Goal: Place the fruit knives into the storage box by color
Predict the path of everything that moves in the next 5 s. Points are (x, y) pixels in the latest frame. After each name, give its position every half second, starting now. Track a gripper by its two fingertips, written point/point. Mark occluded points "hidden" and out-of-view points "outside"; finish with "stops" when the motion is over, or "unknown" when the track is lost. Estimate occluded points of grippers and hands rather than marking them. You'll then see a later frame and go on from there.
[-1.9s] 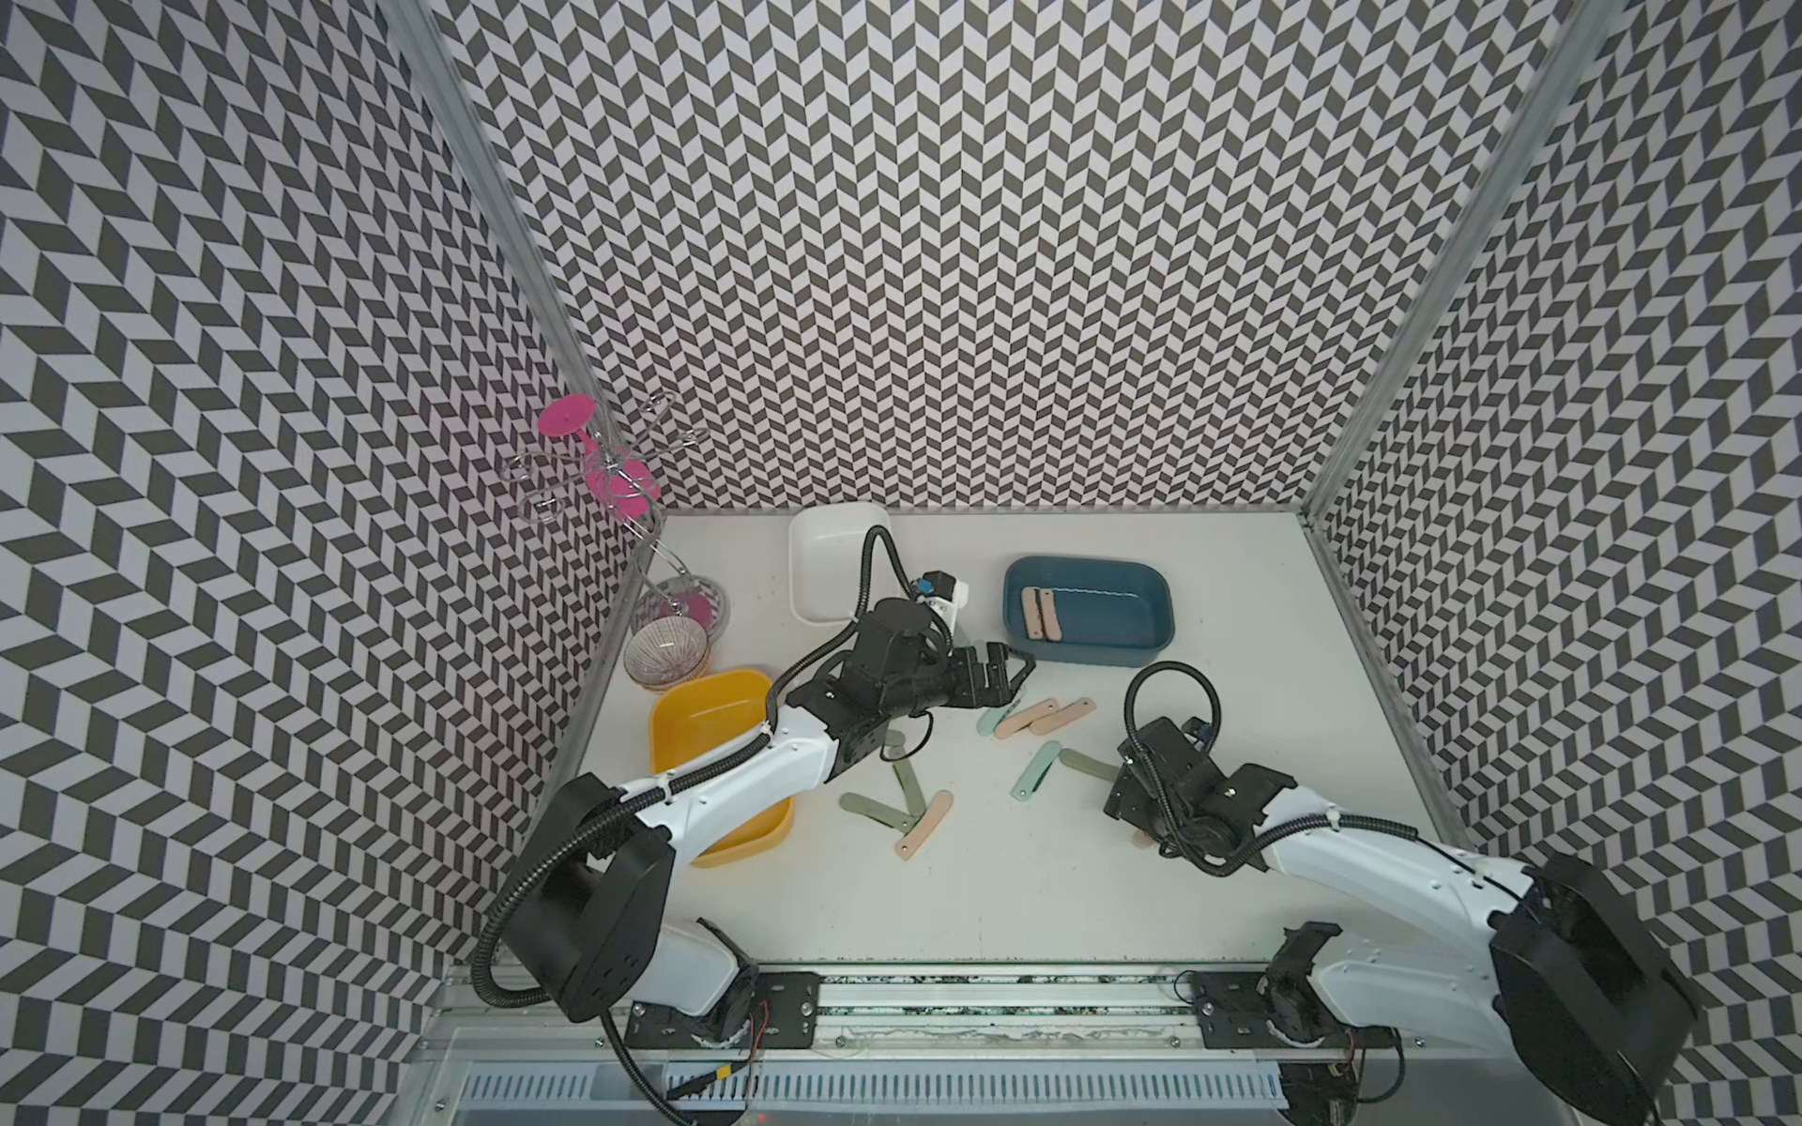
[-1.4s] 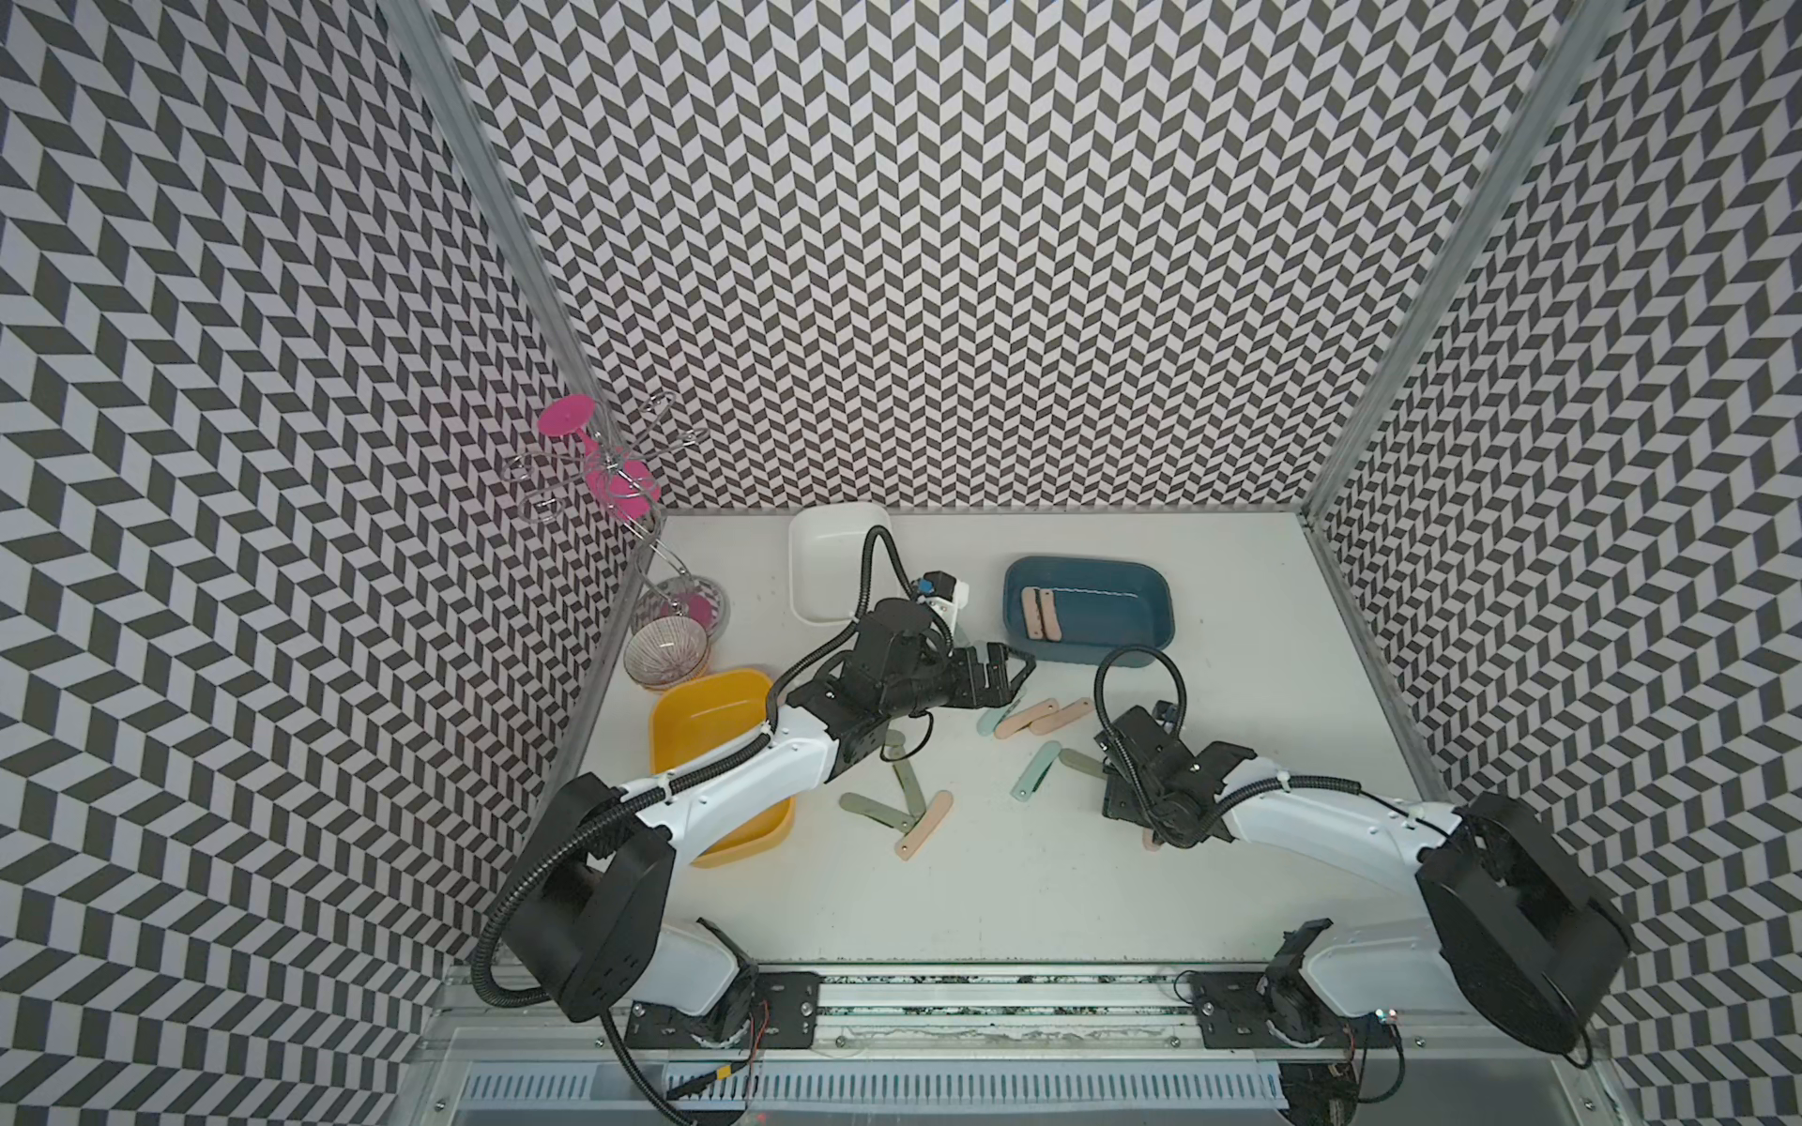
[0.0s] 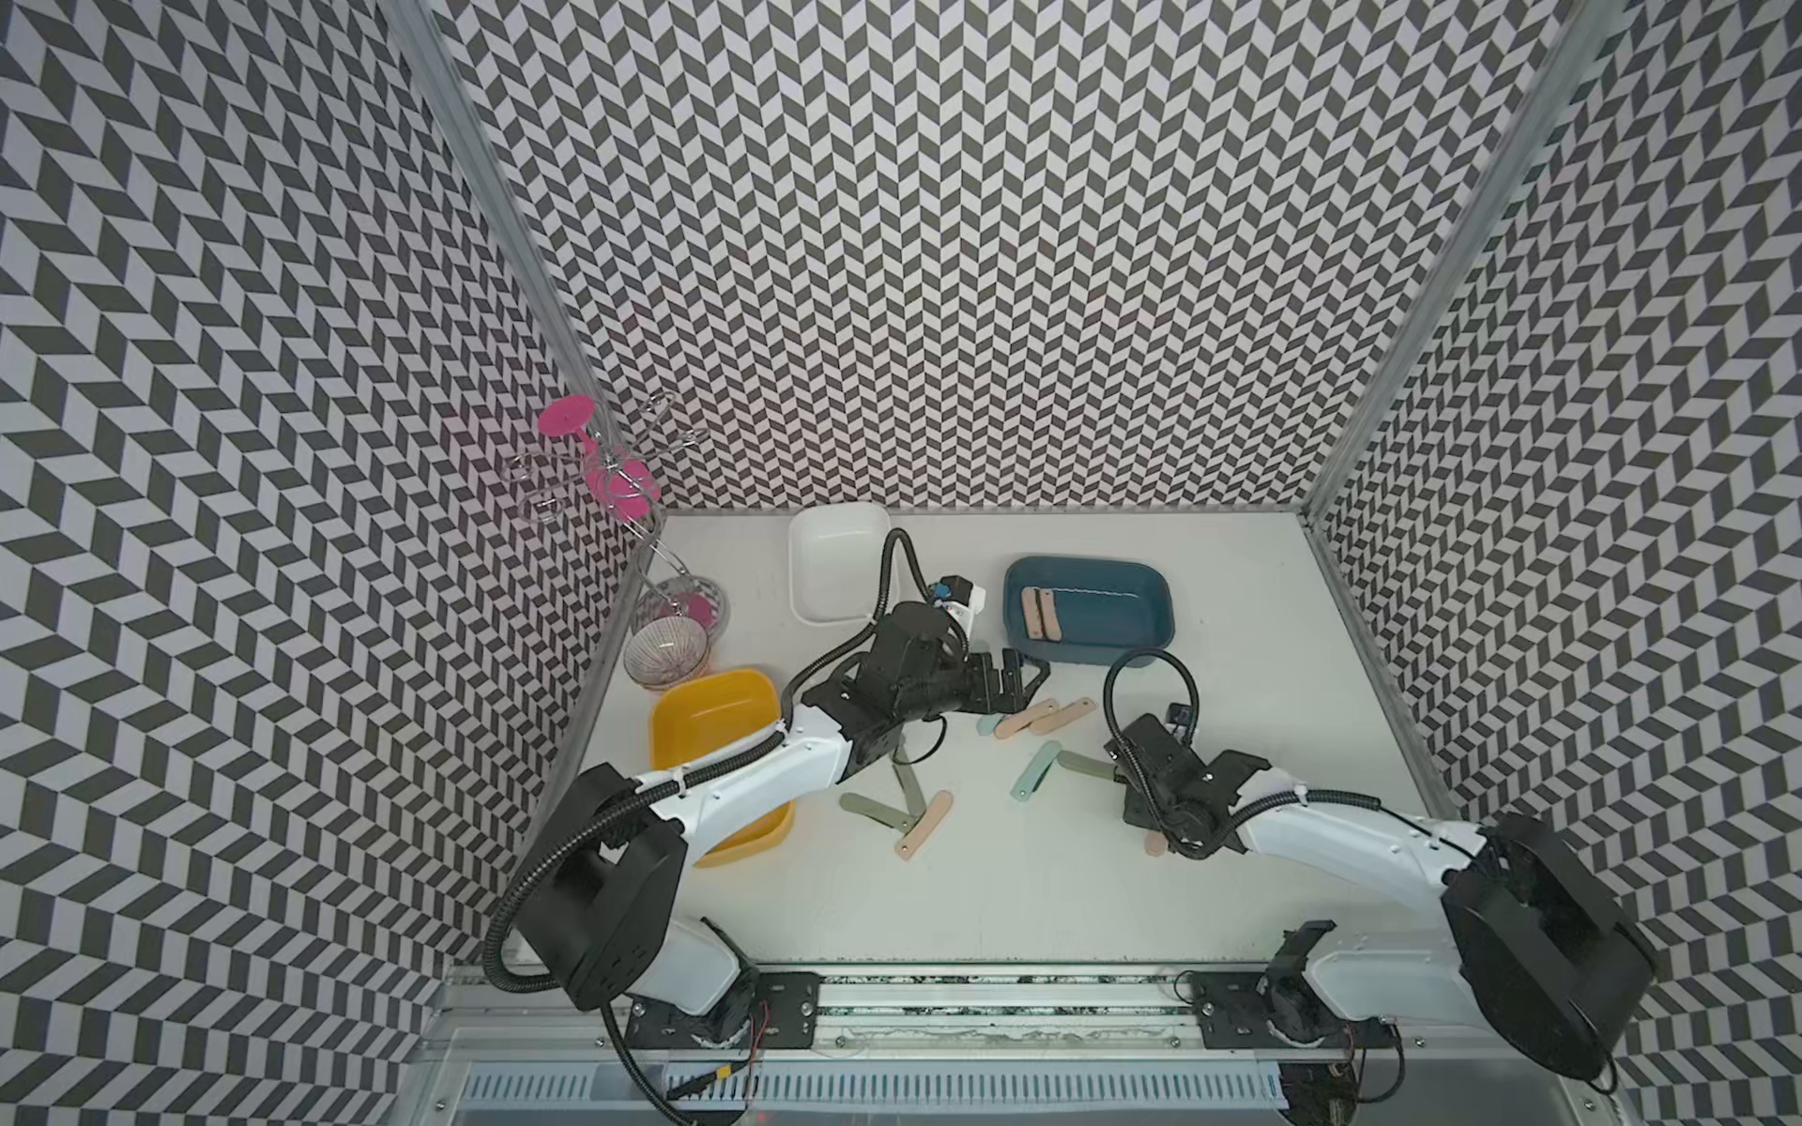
pink folding fruit knife: (1152, 825) (1149, 783) (1146, 785) (1146, 788) hidden hidden hidden (1102, 576) (1072, 574) (1069, 595) (1066, 606)
robot's left gripper: (992, 667)/(1048, 670) (999, 658)/(1056, 659) (992, 631)/(1049, 630) (982, 637)/(1038, 635) (980, 646)/(1036, 644) (979, 647)/(1035, 645) (982, 627)/(1037, 625) (962, 581)/(1014, 573) (947, 582)/(997, 570) stops
robot's right gripper: (1149, 797)/(1162, 800) (1163, 754)/(1176, 757) (1144, 680)/(1164, 686) (1128, 793)/(1171, 804) (1128, 791)/(1158, 800) (1141, 793)/(1155, 796) (1133, 710)/(1146, 714) (1089, 584)/(1102, 586) (1069, 580)/(1079, 580) (1066, 600)/(1074, 600) (1063, 605)/(1072, 606)

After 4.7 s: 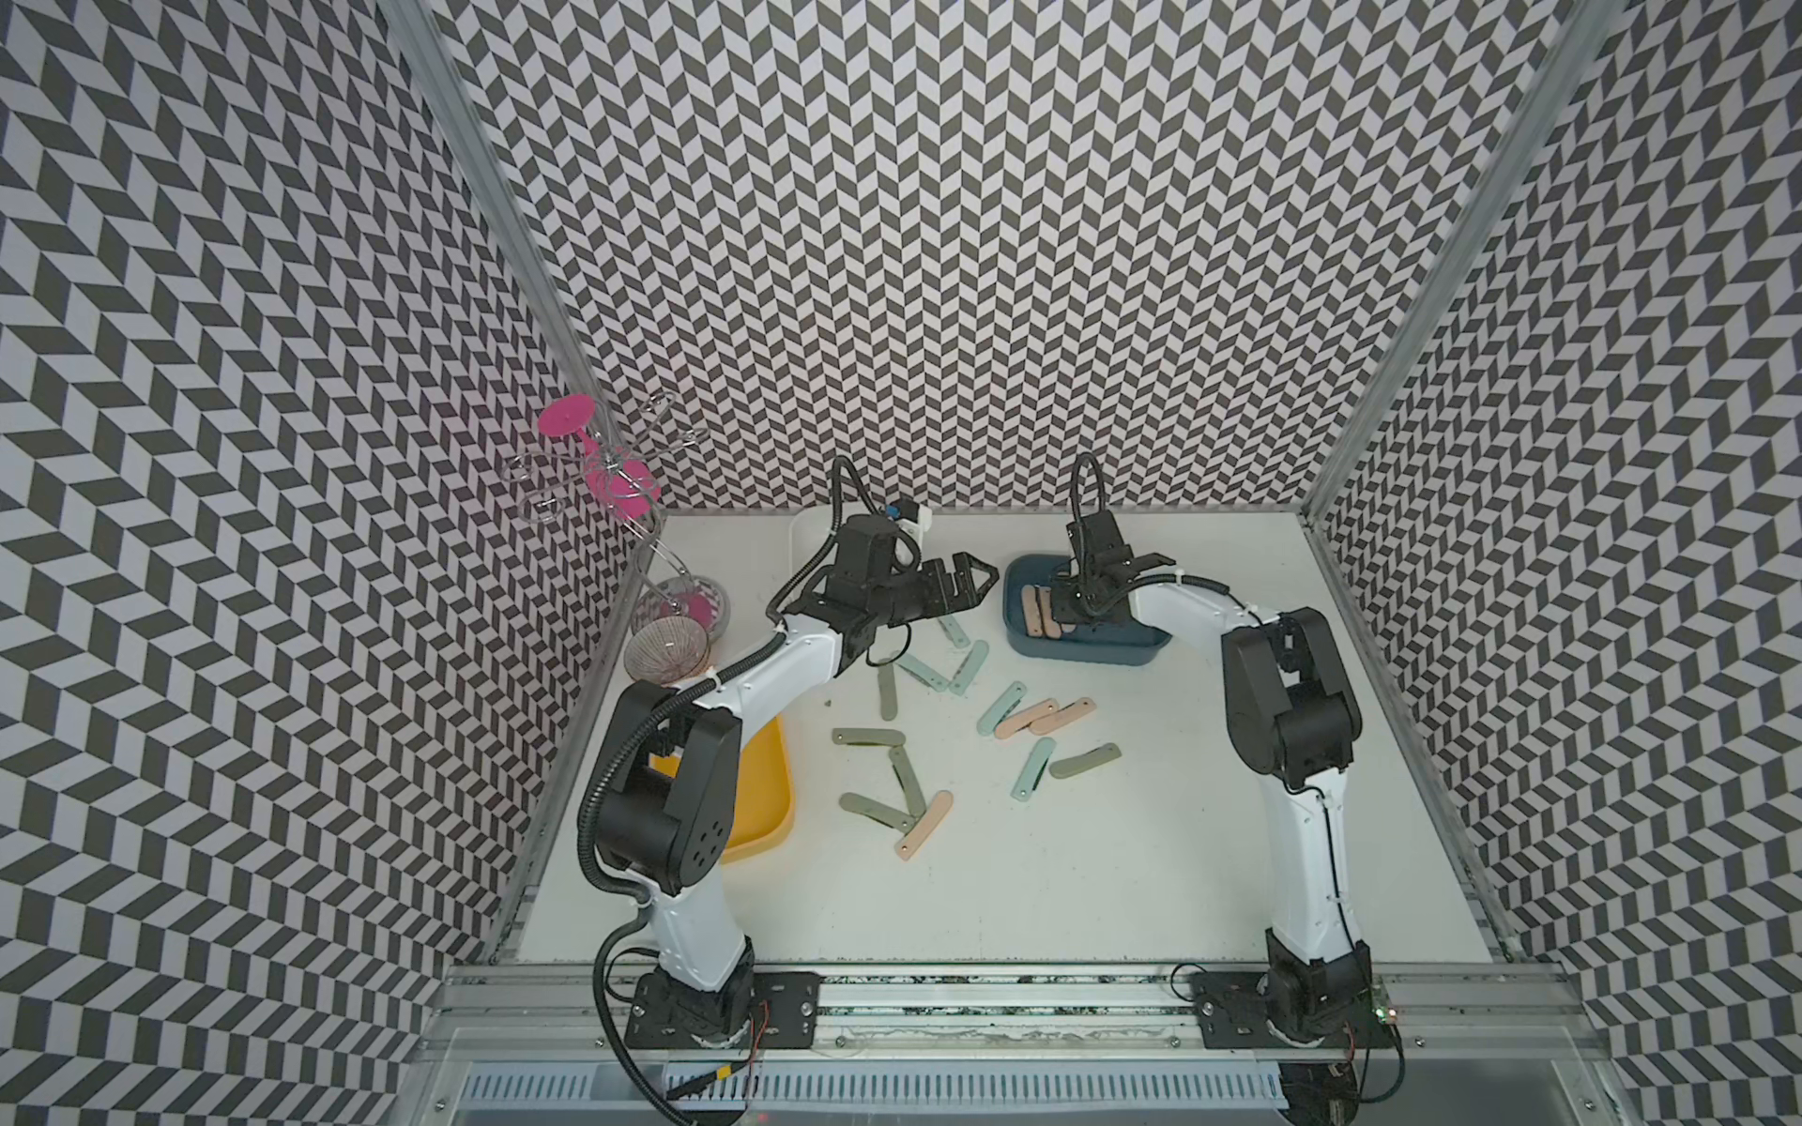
robot's left gripper: (948, 588)/(997, 574) (946, 587)/(995, 573) (941, 590)/(991, 577) (899, 656)/(952, 644) (909, 808)/(969, 798) (895, 822)/(955, 807) (901, 836)/(962, 823) (943, 837)/(1005, 833) (885, 746)/(945, 729) (852, 732)/(910, 711) (848, 728)/(906, 707)
robot's right gripper: (1063, 603)/(1072, 603) (1060, 606)/(1075, 606) (1059, 578)/(1088, 581) (1005, 641)/(1062, 637) (1022, 697)/(1086, 694) (1043, 695)/(1109, 689) (1050, 705)/(1116, 699) (1054, 727)/(1119, 720) (1005, 803)/(1054, 784) (934, 826)/(978, 800) (921, 821)/(953, 800)

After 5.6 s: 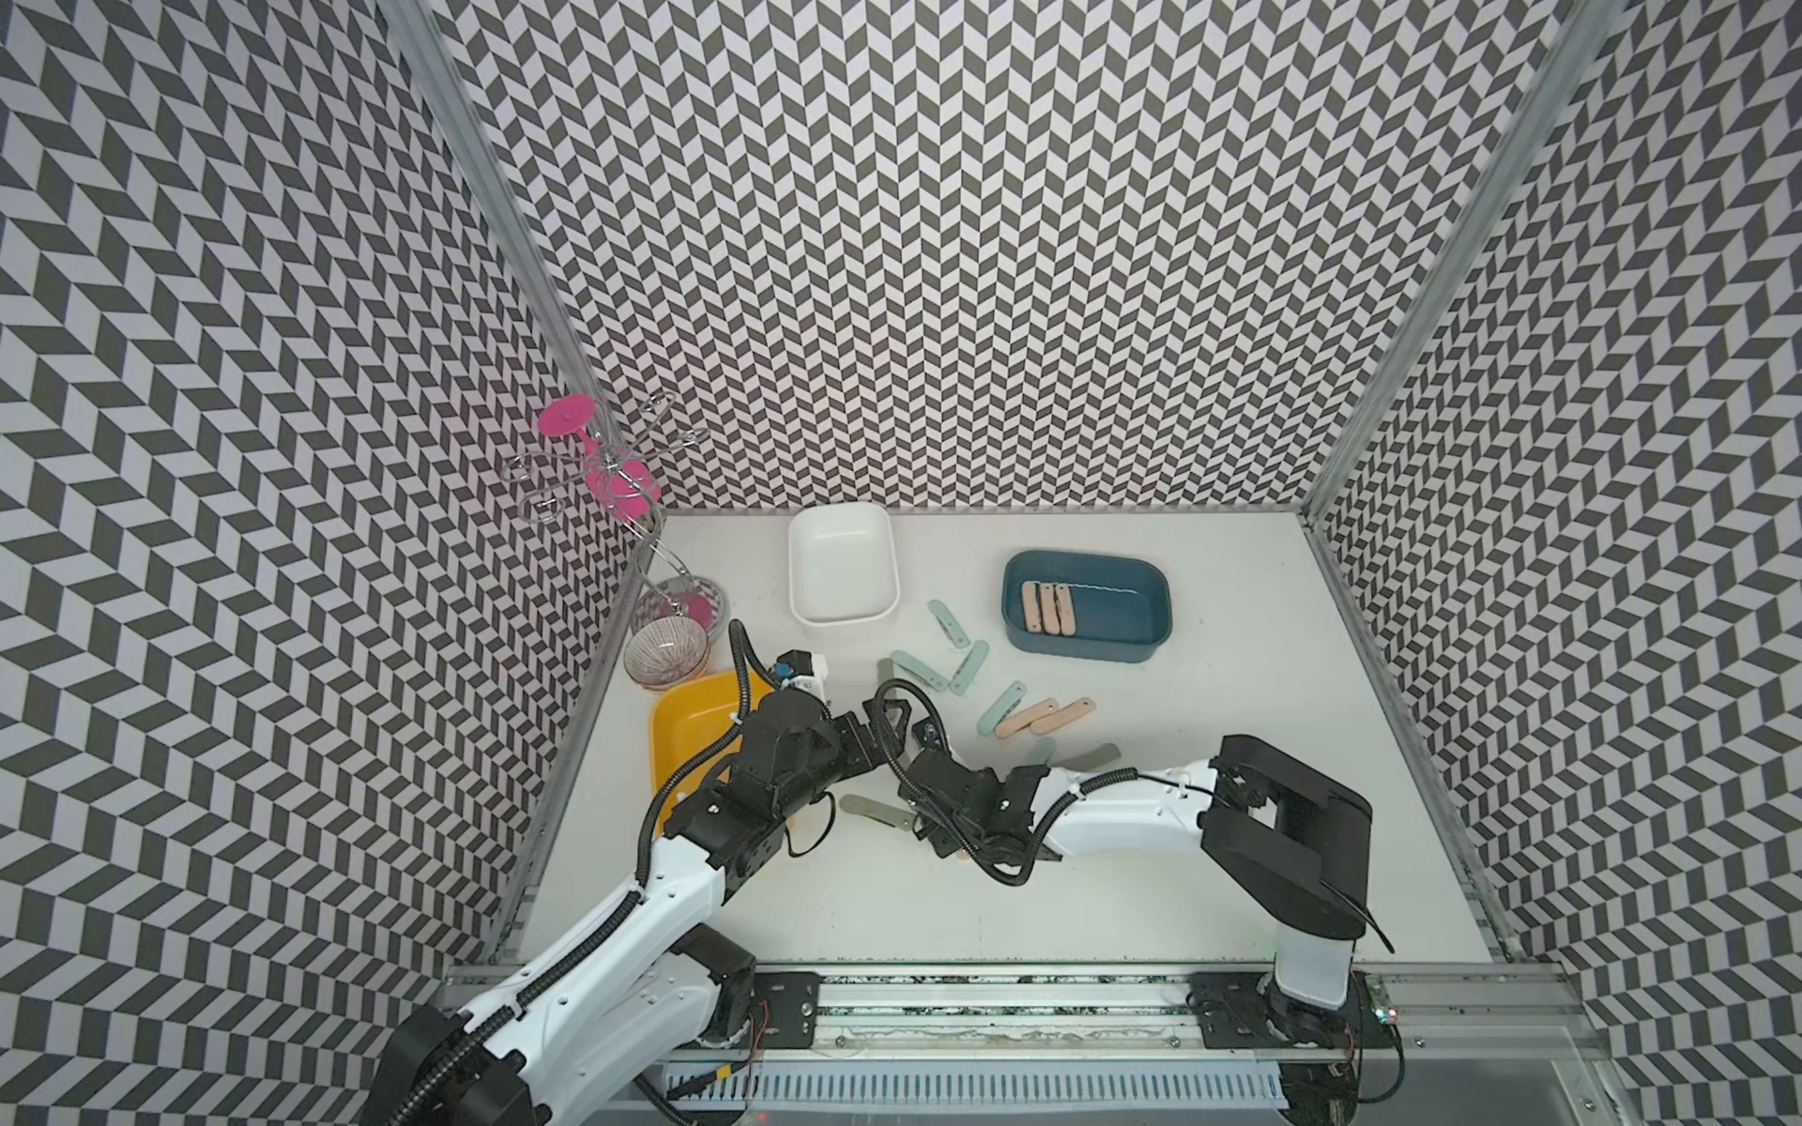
robot's left gripper: (850, 726)/(906, 705) (872, 699)/(928, 679) (902, 653)/(958, 637) (938, 608)/(993, 595) (955, 599)/(1009, 587) (944, 596)/(997, 582) (938, 596)/(991, 581) (938, 597)/(990, 581) (936, 608)/(987, 592) (951, 676)/(1007, 667) (999, 732)/(1057, 734)
robot's right gripper: (935, 803)/(948, 795) (971, 761)/(983, 756) (1022, 648)/(1034, 647) (1071, 558)/(1083, 558) (1096, 556)/(1107, 556) (1087, 568)/(1097, 568) (1082, 584)/(1091, 583) (1072, 589)/(1092, 588) (1068, 571)/(1105, 571) (1083, 616)/(1128, 621) (1096, 658)/(1146, 666)

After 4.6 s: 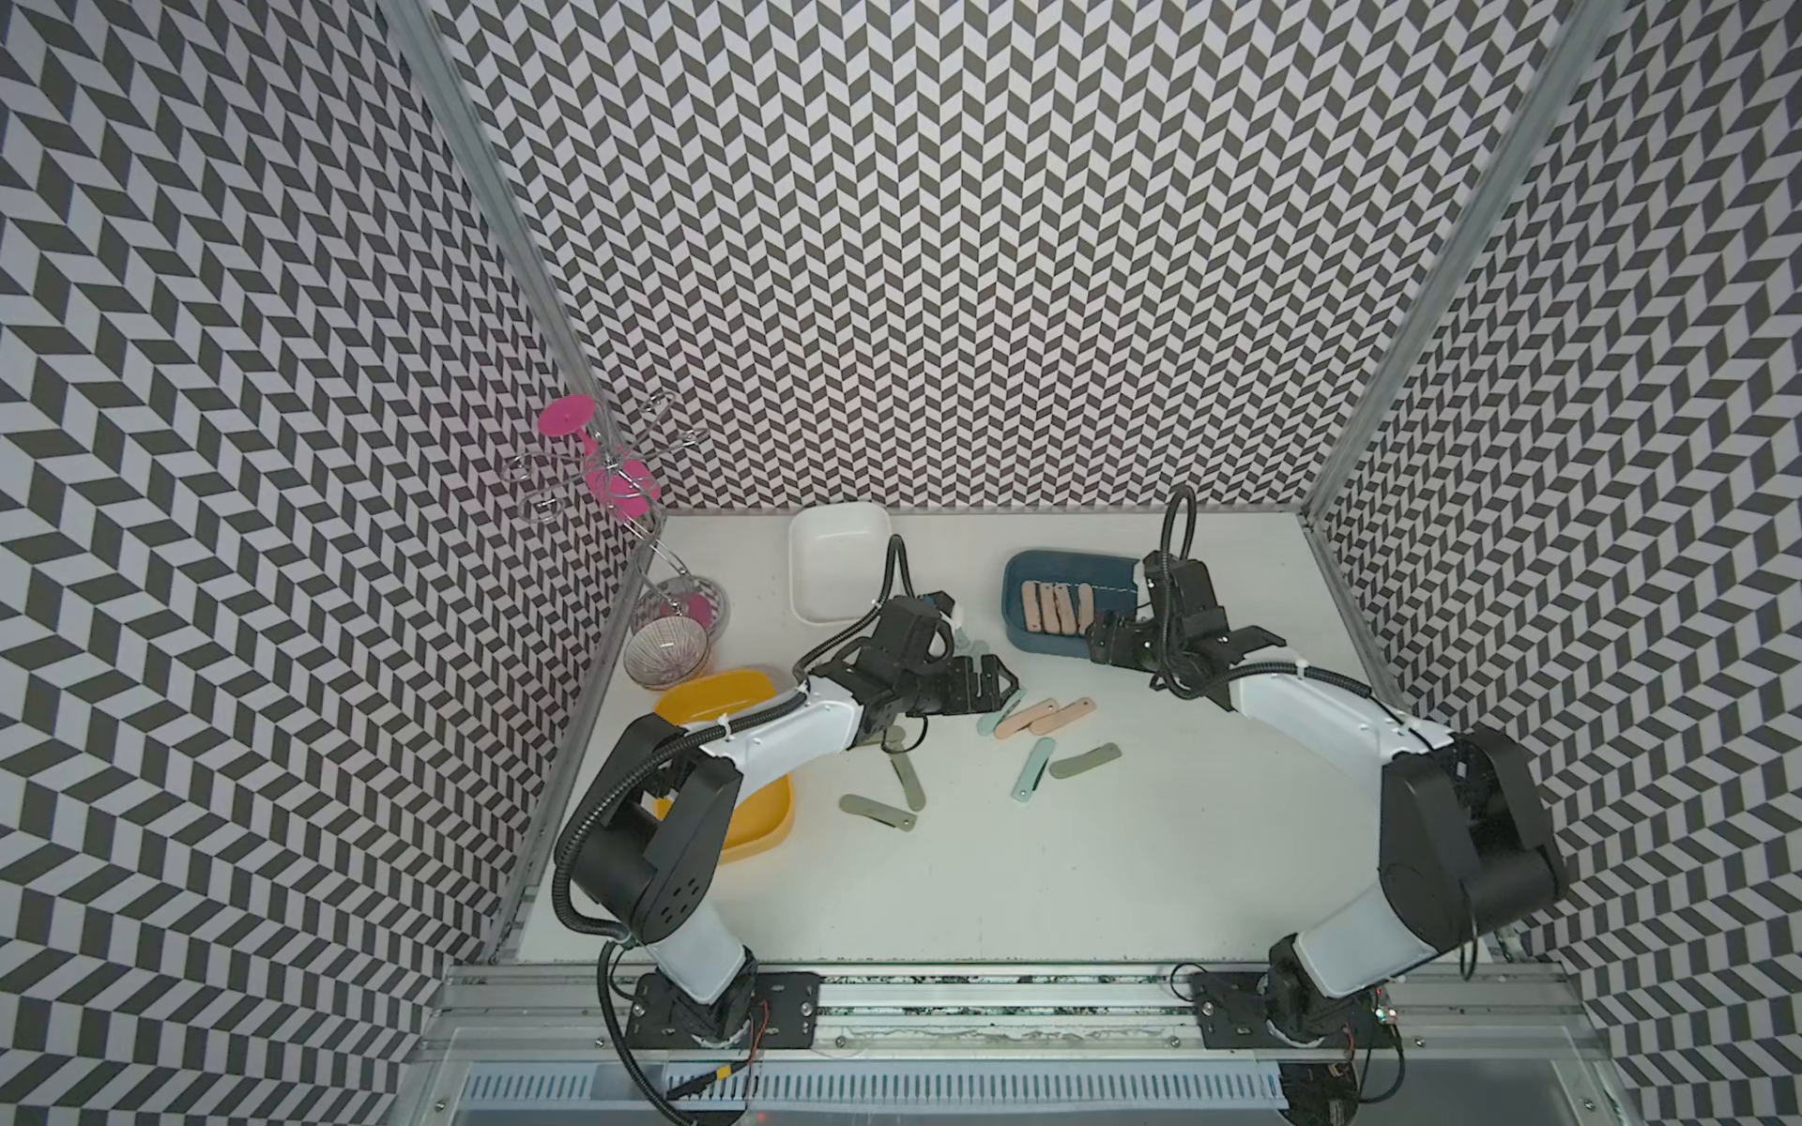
robot's left gripper: (961, 691)/(1018, 685) (1006, 739)/(1065, 741) (1034, 727)/(1092, 729) (1088, 756)/(1147, 766) (1019, 670)/(1076, 669) (929, 655)/(982, 642) (915, 655)/(966, 642) stops
robot's right gripper: (1085, 633)/(1132, 640) (1101, 655)/(1152, 664) (1134, 660)/(1187, 672) (1172, 666)/(1225, 685) (1138, 673)/(1184, 685) (1052, 691)/(1093, 689) (1060, 717)/(1097, 714) (1060, 717)/(1089, 714) (1068, 721)/(1088, 720) (1073, 721)/(1083, 720) (1080, 700)/(1091, 700)

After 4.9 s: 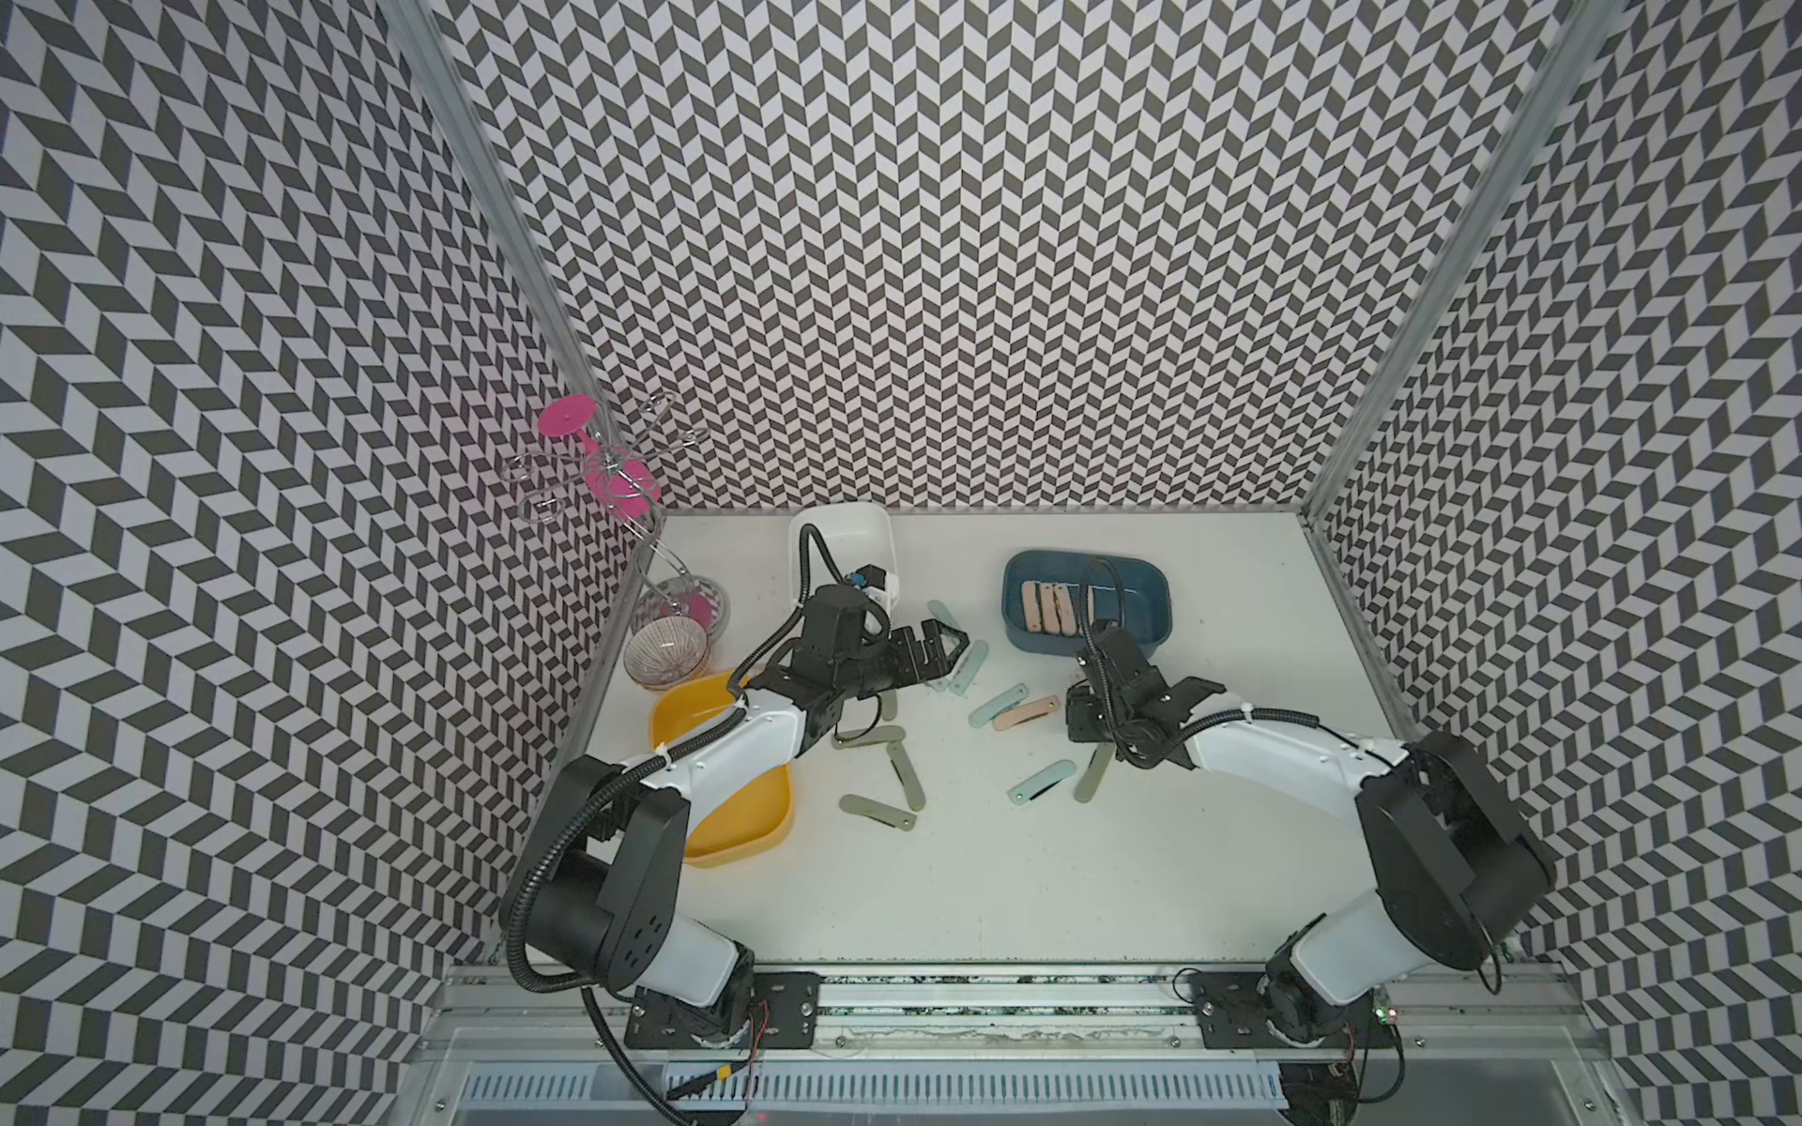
pink folding fruit knife: hidden hidden (1115, 568) (1105, 599) stops
robot's left gripper: (917, 654)/(966, 639) (946, 600)/(995, 588) (956, 606)/(1005, 594) (959, 611)/(1008, 599) (960, 612)/(1008, 601) (960, 613)/(1008, 602) (953, 673)/(1006, 666) (975, 732)/(1030, 731) (987, 722)/(1042, 720) (1011, 730)/(1064, 731) (1013, 739)/(1066, 741)
robot's right gripper: (1077, 708)/(1088, 707) (1110, 589)/(1121, 591) (1100, 577)/(1109, 578) (1103, 601)/(1113, 602) (1104, 613)/(1113, 614) (1090, 598)/(1125, 601) (1106, 573)/(1147, 580) (1106, 663)/(1146, 670) (1109, 675)/(1150, 682) (1110, 677)/(1151, 684) (1075, 688)/(1115, 691)

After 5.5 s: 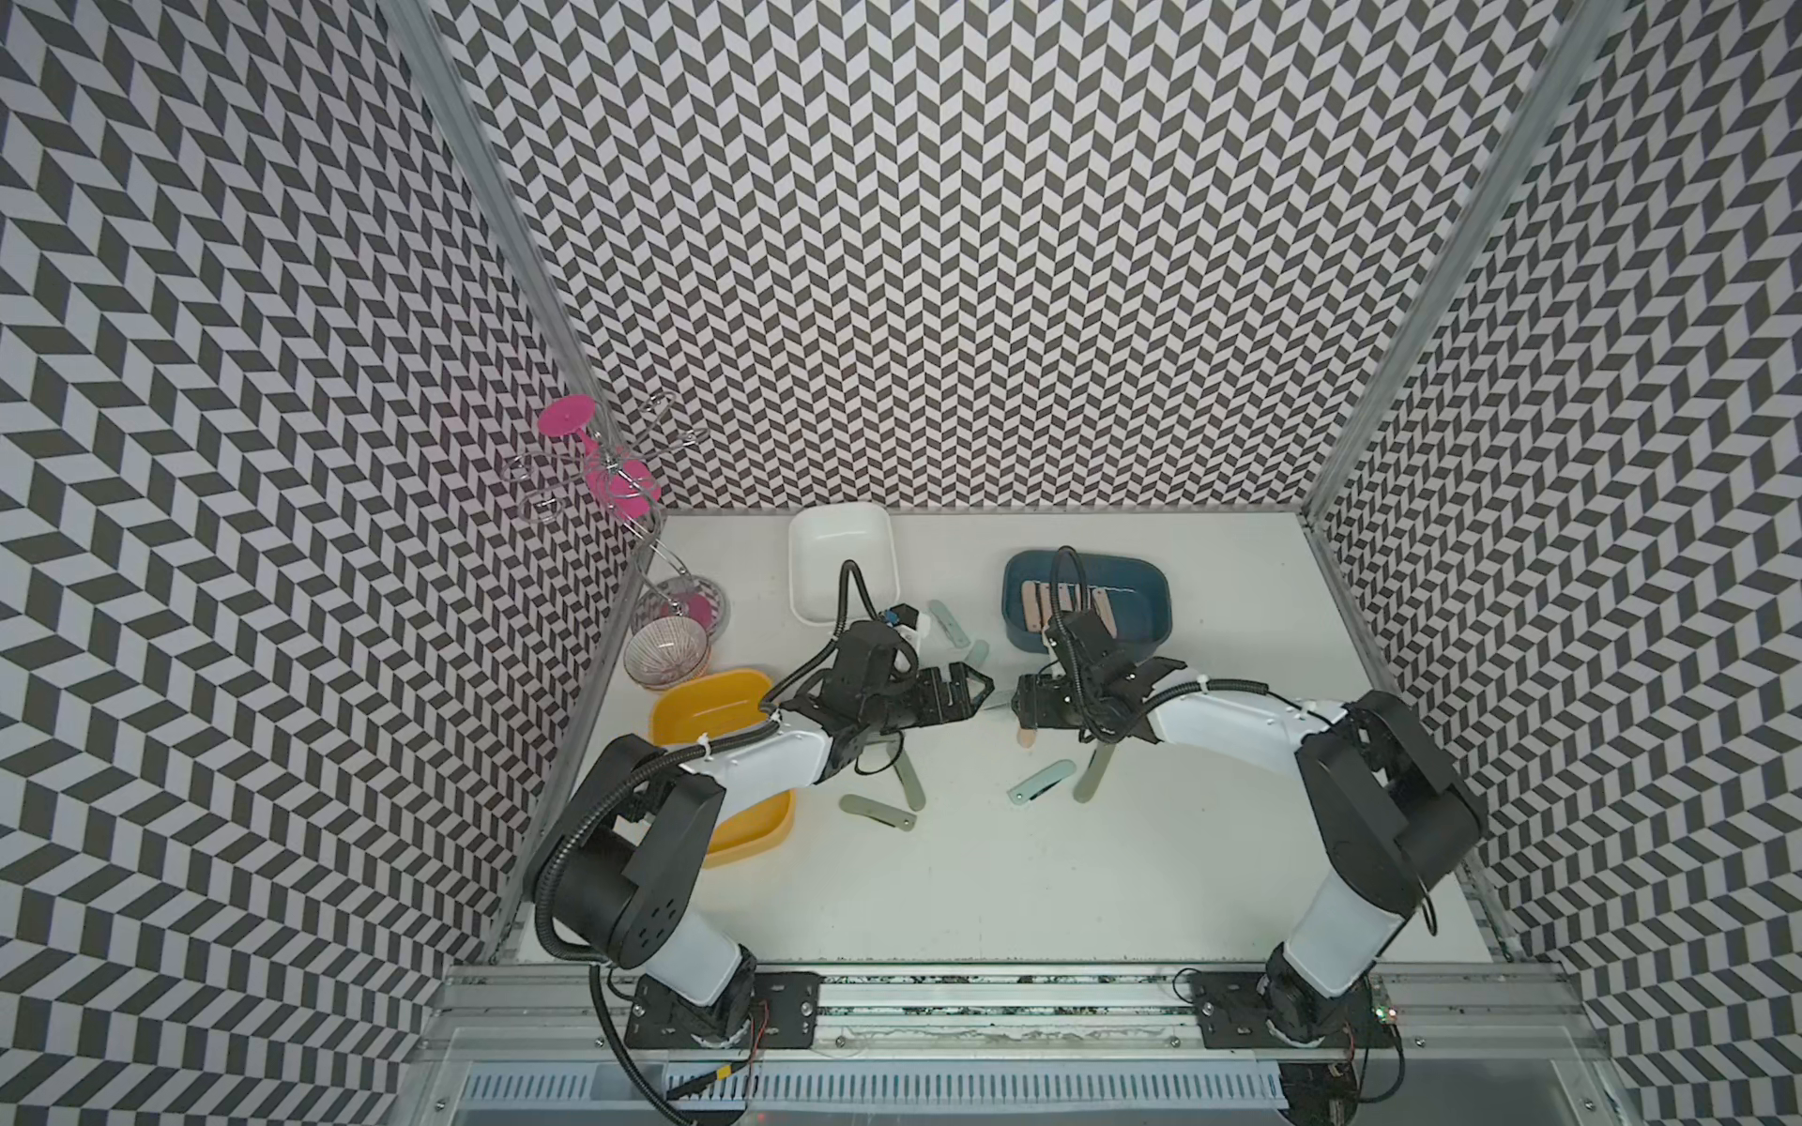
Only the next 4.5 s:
robot's left gripper: (943, 696)/(993, 686) (926, 683)/(974, 670) (924, 677)/(972, 665) (924, 677)/(971, 664) (924, 677)/(971, 663) (924, 675)/(971, 662) (924, 674)/(970, 660) (924, 673)/(970, 659) (928, 667)/(974, 652) (948, 626)/(991, 611)
robot's right gripper: (1012, 704)/(1053, 703) (999, 723)/(1036, 720) (1031, 713)/(1059, 711) (1023, 692)/(1046, 690) (1028, 689)/(1043, 688) (1033, 703)/(1057, 700) (1030, 724)/(1053, 722) (1037, 727)/(1051, 726) (1043, 735)/(1054, 734) (1039, 657)/(1050, 657)

